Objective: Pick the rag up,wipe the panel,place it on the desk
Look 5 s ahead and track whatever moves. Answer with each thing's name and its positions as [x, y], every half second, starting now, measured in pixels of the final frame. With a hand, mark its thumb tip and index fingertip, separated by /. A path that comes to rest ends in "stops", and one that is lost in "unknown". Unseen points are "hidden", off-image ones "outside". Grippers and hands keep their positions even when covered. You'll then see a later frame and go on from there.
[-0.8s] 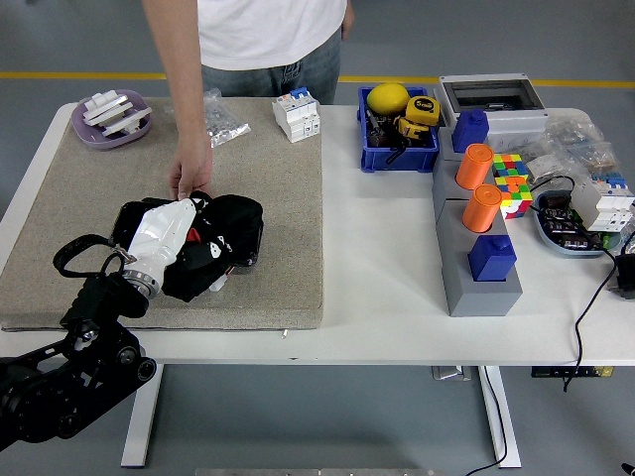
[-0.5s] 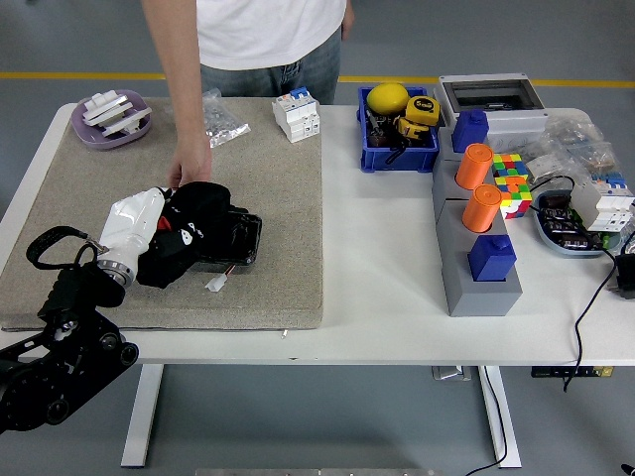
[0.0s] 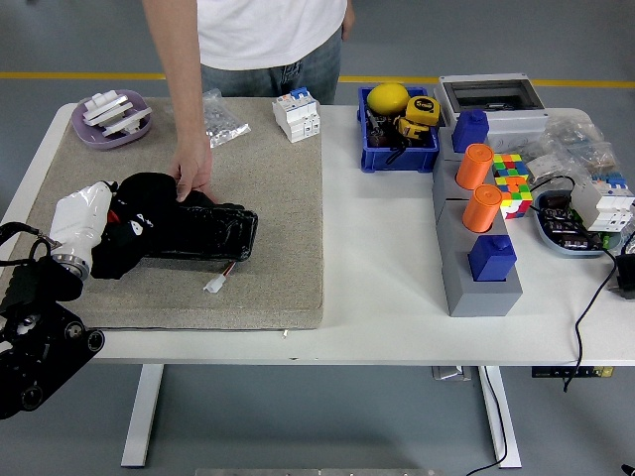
black rag with red trim: [130, 223] [108, 220] [137, 224] [195, 239] [221, 249] [209, 242] [163, 226] [113, 217] [77, 213] [55, 218] [54, 234]
left robot hand: [153, 218]/[129, 190] [131, 214]/[106, 186] [160, 218]/[137, 189] [218, 233]/[197, 201] [244, 244]/[225, 210] [232, 238]/[212, 204] [186, 221]/[164, 193] [137, 211]/[112, 185] [101, 205]/[73, 179] [80, 209]/[50, 185] [80, 224]/[50, 197]

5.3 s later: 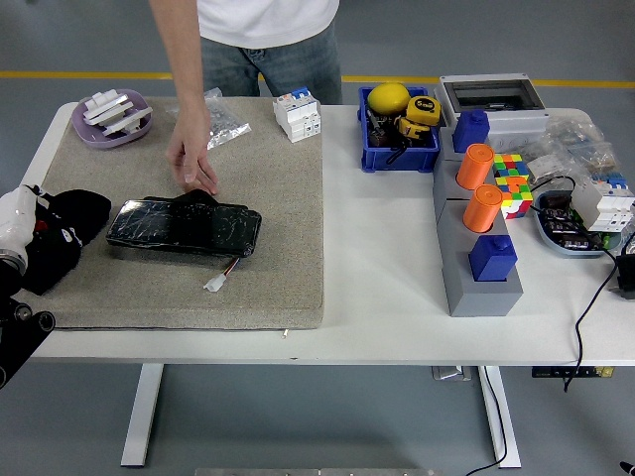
left robot hand: [82, 230]/[53, 199] [82, 225]/[55, 195] [86, 205]/[55, 175] [94, 168]/[57, 140] [89, 135]/[51, 108] [85, 124]/[46, 96] [85, 122]/[45, 94] [84, 116]/[42, 86] [77, 111]/[37, 81] [65, 108]/[25, 79] [65, 108]/[25, 80]
human hand on the left: [189, 181]/[186, 189] [154, 92]/[147, 102] outside outside outside outside outside outside outside outside outside

